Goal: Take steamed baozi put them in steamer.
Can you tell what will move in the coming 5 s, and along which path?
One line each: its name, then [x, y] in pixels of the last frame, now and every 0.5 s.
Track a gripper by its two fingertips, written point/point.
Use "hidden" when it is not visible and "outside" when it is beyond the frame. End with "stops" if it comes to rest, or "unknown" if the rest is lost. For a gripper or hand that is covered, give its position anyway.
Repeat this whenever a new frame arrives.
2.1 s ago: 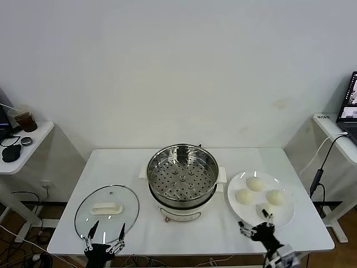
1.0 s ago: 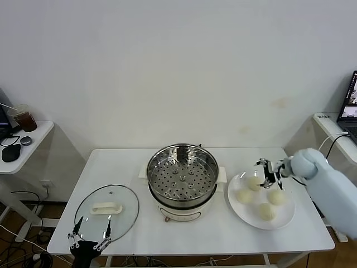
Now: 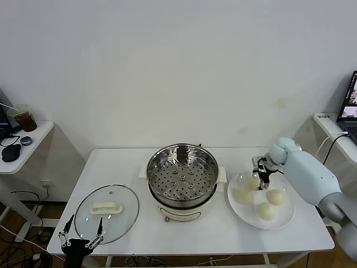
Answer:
white baozi: [255, 184] [255, 179] [250, 161] [216, 139] [186, 154] [178, 160] stops
robot's left gripper: [74, 215]/[101, 218] [73, 214]/[101, 217] [74, 210]/[101, 213] [68, 208]/[97, 211] [60, 209]/[90, 211] [57, 210]/[87, 212] [56, 209]/[86, 212] [55, 207]/[85, 209] [54, 200]/[85, 203] [55, 200]/[85, 203] [51, 202]/[82, 204]
robot's right gripper: [252, 177]/[256, 190] [254, 176]/[257, 185] [246, 143]/[250, 154] [198, 140]/[207, 150] [174, 157]/[185, 162] [172, 161]/[185, 164] [172, 160]/[189, 164] [180, 143]/[198, 154] [235, 153]/[247, 172] [251, 174]/[259, 193] [245, 184]/[253, 203]

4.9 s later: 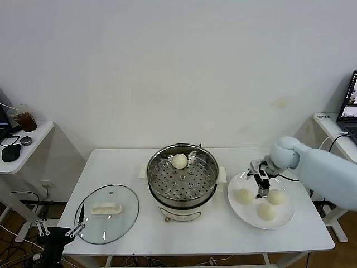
white baozi: [244, 196] [244, 196] [244, 194] [247, 180] [231, 154] [186, 155] [165, 168] [162, 174] stops
robot's left gripper: [52, 201]/[82, 204] [50, 202]/[81, 205] [49, 202]/[80, 204] [50, 199]/[81, 201] [52, 193]/[83, 196] [52, 191]/[82, 195] [48, 192]/[79, 194] [47, 191]/[78, 194] [48, 191]/[78, 193] [52, 191]/[82, 194] [51, 195]/[81, 198]
robot's right gripper: [246, 182]/[253, 201] [241, 186]/[248, 204] [241, 189]/[245, 201] [247, 175]/[251, 185] [220, 144]/[224, 155] [177, 154]/[179, 166] [162, 167]/[163, 178] [160, 169]/[160, 180] [167, 161]/[169, 180] [217, 160]/[225, 179] [259, 180]/[269, 200]

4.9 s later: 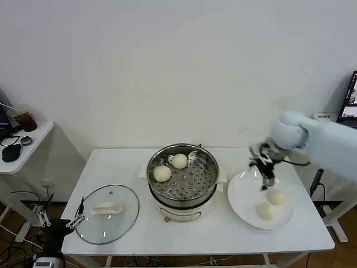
white baozi: [266, 211] [266, 211] [266, 211] [265, 202] [258, 193] [224, 184] [191, 175] [182, 177] [180, 181] [178, 185] [177, 186]
robot's left gripper: [52, 194]/[82, 197] [48, 198]/[78, 201] [46, 199]/[77, 202] [46, 199]/[76, 201] [46, 196]/[77, 199] [46, 195]/[77, 198] [40, 195]/[72, 197] [38, 196]/[70, 197] [38, 196]/[70, 198] [38, 195]/[70, 197] [43, 192]/[74, 194]
robot's right gripper: [255, 175]/[265, 195] [267, 194]/[276, 214] [263, 201]/[271, 220] [263, 205]/[267, 215] [255, 174]/[259, 184] [213, 149]/[219, 159] [181, 171]/[191, 177] [173, 185]/[184, 188] [171, 188]/[186, 190] [171, 179]/[192, 183] [214, 153]/[230, 169]

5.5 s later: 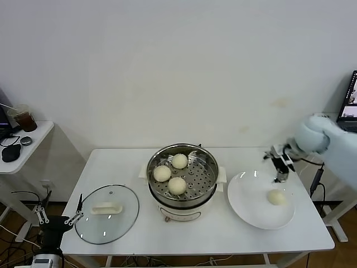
white baozi: [276, 197] [276, 197] [276, 197] [275, 196] [270, 183] [244, 159] [209, 160] [197, 167] [197, 170] stops
robot's right gripper: [266, 164]/[274, 184] [281, 179]/[286, 198] [278, 187]/[282, 205] [273, 189]/[276, 204] [273, 183]/[275, 192] [240, 147]/[242, 158] [204, 157]/[205, 168] [198, 164]/[199, 175] [198, 164]/[198, 178] [198, 155]/[197, 174] [199, 143]/[192, 164]

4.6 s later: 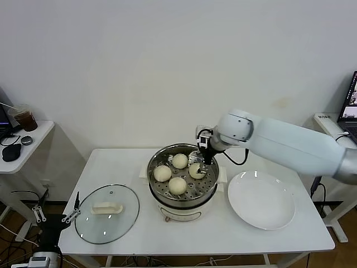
glass lid with white handle: [107, 214] [107, 214] [107, 214] [107, 214] [107, 214] [107, 214] [108, 211] [104, 209] [86, 204] [103, 180] [134, 176]
robot's left gripper: [47, 190]/[77, 192] [49, 190]/[79, 192] [51, 192]/[82, 193] [54, 196]/[79, 204] [88, 202]/[94, 215] [103, 195]/[105, 207] [107, 191]/[108, 199] [105, 195]/[105, 196] [85, 188]/[86, 189] [96, 161]/[97, 163] [141, 149]/[142, 151]
robot's right gripper: [198, 153]/[196, 173] [201, 140]/[191, 160] [235, 137]/[215, 151] [299, 179]/[274, 182] [306, 209]/[280, 209] [300, 219]/[274, 218] [295, 221]/[270, 221] [292, 221]/[267, 222] [286, 221]/[261, 223] [277, 220]/[253, 223] [271, 219]/[247, 223]

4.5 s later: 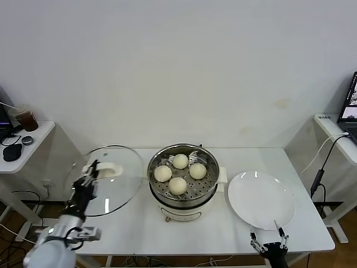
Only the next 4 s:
glass lid with white handle: [103, 180] [134, 176] [165, 172] [181, 170] stops
robot's left gripper: [96, 161]/[97, 163] [141, 149]/[142, 151] [171, 149]/[172, 151] [181, 151]/[181, 153] [184, 154]/[184, 155] [183, 152]/[183, 157] [171, 163]/[183, 178] [118, 203]/[144, 209] [99, 231]/[125, 231]
robot's right gripper: [277, 220]/[253, 223] [271, 219]/[247, 223] [270, 218]/[247, 221] [269, 218]/[246, 221] [268, 219]/[245, 223] [267, 219]/[244, 223] [266, 220]/[243, 224] [263, 223]/[240, 228] [256, 228]/[234, 234]

